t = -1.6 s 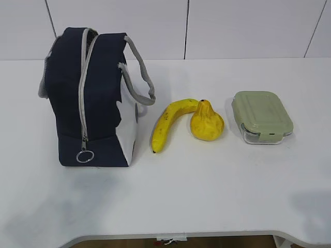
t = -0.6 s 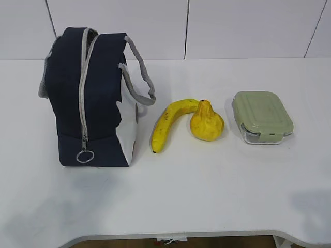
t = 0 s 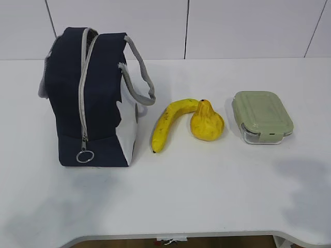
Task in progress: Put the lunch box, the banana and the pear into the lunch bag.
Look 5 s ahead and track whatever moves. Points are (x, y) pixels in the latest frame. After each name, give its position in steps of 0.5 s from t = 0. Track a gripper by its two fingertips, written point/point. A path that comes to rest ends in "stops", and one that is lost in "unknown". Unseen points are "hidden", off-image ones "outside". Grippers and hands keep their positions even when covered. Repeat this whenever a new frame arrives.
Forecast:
robot's right gripper: outside outside outside outside outside outside outside outside (323, 87)/outside (294, 91)/(305, 107) (281, 101)/(292, 116)

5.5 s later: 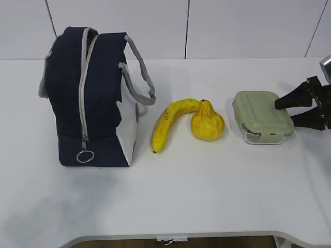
green-lidded lunch box: (263, 117) (262, 117) (261, 117) (260, 117) (259, 117) (257, 117) (256, 117) (256, 116) (258, 112) (259, 105) (249, 87)
robot's right gripper: (277, 105)/(287, 120) (269, 106)/(280, 121) (265, 107)/(276, 121) (265, 107)/(276, 121) (265, 107)/(276, 121) (267, 108)/(274, 119) (267, 108)/(274, 119) (267, 108)/(273, 120) (269, 105)/(277, 118) (273, 97)/(281, 110) (260, 77)/(268, 90)

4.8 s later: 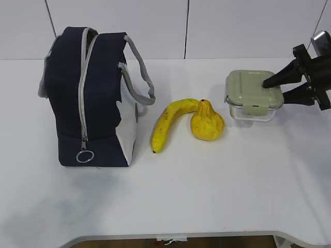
navy lunch bag: (92, 99) (92, 99) (92, 99) (92, 99) (92, 99) (91, 101) (92, 104) (96, 102) (98, 98) (99, 97) (99, 101)
green-lidded lunch box: (254, 96) (237, 67) (197, 30) (156, 20) (133, 15) (120, 14) (110, 40) (128, 72) (115, 68) (104, 74) (102, 92)
robot's left gripper: outside outside outside outside/(10, 51) (49, 68)/(66, 58) (69, 76)/(71, 75) (70, 78)/(70, 78) (70, 81)/(70, 81) (78, 72)/(78, 72) (81, 67)/(82, 67) (73, 84)/(73, 84)
robot's right gripper: (265, 85)/(273, 98) (248, 56)/(255, 71) (208, 13)/(215, 30) (165, 5)/(174, 24) (150, 1)/(160, 20) (132, 3)/(143, 22) (122, 31)/(135, 47) (140, 64)/(154, 73) (125, 54)/(139, 66) (106, 71)/(119, 84) (113, 88)/(125, 99)

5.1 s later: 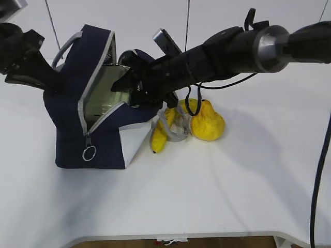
green-lidded lunch box: (102, 95) (101, 100) (101, 105) (102, 111) (104, 116) stops
robot's left gripper: (74, 87)/(74, 87) (76, 95)/(76, 95) (76, 95)/(76, 95) (76, 95)/(76, 95) (70, 99)/(70, 99) (58, 108)/(58, 108) stops
robot's right gripper: (113, 89)/(126, 100) (114, 101)/(126, 111) (111, 106)/(127, 118) (107, 94)/(127, 104) (123, 82)/(146, 88) (156, 67)/(180, 70) (170, 72)/(192, 77) (173, 85)/(192, 93) (173, 93)/(192, 102) (172, 99)/(189, 109) (171, 100)/(187, 110)

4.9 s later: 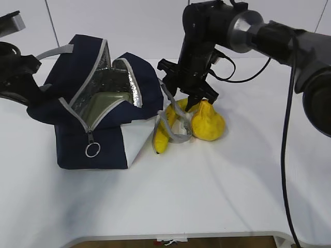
navy lunch bag: (98, 103) (98, 103) (98, 103) (98, 103) (98, 103) (98, 103) (96, 104) (92, 105) stops
robot's left gripper: (58, 106)/(58, 106) (58, 106)/(58, 106) (58, 106)/(58, 106) (58, 106)/(58, 106) (58, 106)/(58, 106) (58, 106)/(58, 106) (56, 107)/(56, 107) (45, 109)/(45, 109) stops
robot's right gripper: (171, 100)/(187, 110) (170, 101)/(186, 111) (171, 104)/(188, 112) (164, 82)/(181, 89) (165, 85)/(183, 90) (163, 88)/(181, 92) (161, 80)/(180, 83) (166, 85)/(185, 87) (171, 88)/(191, 89) (168, 93)/(187, 98) (169, 103)/(187, 109)

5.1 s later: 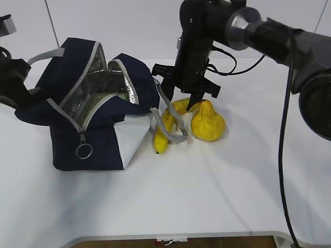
yellow banana: (172, 120) (169, 119) (168, 118) (170, 117) (178, 113) (182, 111) stops
robot's right gripper: (169, 103)/(187, 109) (168, 106)/(185, 113) (167, 107)/(185, 114) (167, 107)/(184, 114) (170, 105)/(181, 109) (172, 89)/(182, 91) (167, 80)/(183, 83) (163, 88)/(182, 92) (163, 89)/(182, 92) (163, 84)/(182, 86) (167, 99)/(186, 101)

